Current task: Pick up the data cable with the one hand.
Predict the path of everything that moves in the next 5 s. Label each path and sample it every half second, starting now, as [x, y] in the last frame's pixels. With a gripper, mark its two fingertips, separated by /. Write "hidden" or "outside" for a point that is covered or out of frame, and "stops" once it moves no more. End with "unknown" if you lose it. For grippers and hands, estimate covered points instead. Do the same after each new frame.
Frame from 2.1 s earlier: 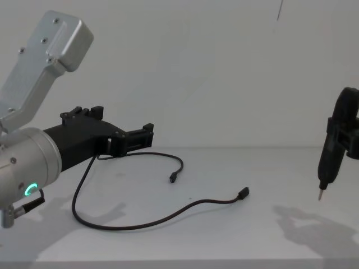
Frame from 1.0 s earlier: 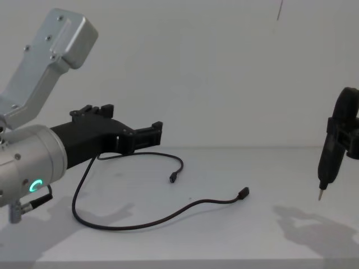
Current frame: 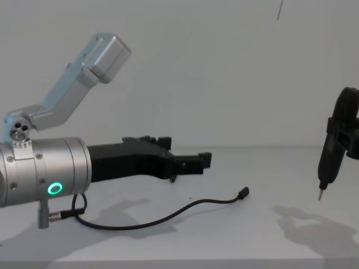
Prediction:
black data cable: [147, 196] [147, 196] [147, 196] [147, 196] [147, 196] [147, 196] [147, 196] [147, 196] [147, 196] [145, 194] [143, 187]
robot's left gripper: [173, 138]/[210, 156] [184, 160]/[220, 177] [190, 165]/[224, 185] [185, 168]/[217, 190] [191, 172]/[222, 193] [196, 175]/[226, 196] [194, 181]/[223, 204] [191, 184]/[217, 207] [195, 189]/[209, 201] [198, 194]/[200, 196] [198, 191]/[200, 193]

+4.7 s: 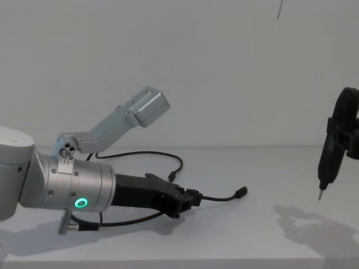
black data cable: [144, 193] [142, 184] [138, 177] [132, 176] [130, 176] stops
black voltage tester pen: [338, 137] [338, 137] [338, 137] [338, 137] [338, 137] [338, 137] [338, 133] [335, 123] [327, 106] [318, 89] [307, 83]
robot's left gripper: [198, 194]/[200, 195] [197, 182]/[199, 184] [189, 163]/[191, 165] [178, 160]/[180, 162] stops
robot's right gripper: [333, 124]/[347, 122] [333, 124]/[347, 122] [333, 124]/[347, 122] [333, 124]/[347, 122] [333, 124]/[347, 122] [333, 124]/[347, 122] [333, 124]/[347, 122] [333, 105]/[347, 104] [325, 76]/[338, 77] [319, 67]/[332, 68] [303, 69]/[315, 71]

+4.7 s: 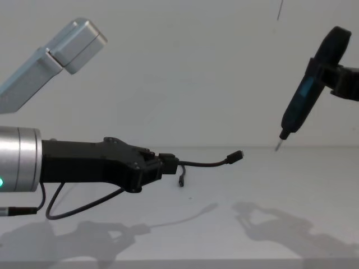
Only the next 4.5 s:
black voltage tester pen: [315, 82] [302, 84] [290, 87] [279, 89] [272, 92] stops
robot's right gripper: [314, 65]/[327, 67] [295, 73]/[308, 75] [287, 73]/[299, 75] [277, 73]/[289, 75] [269, 76]/[281, 78] [267, 75]/[279, 77] stops

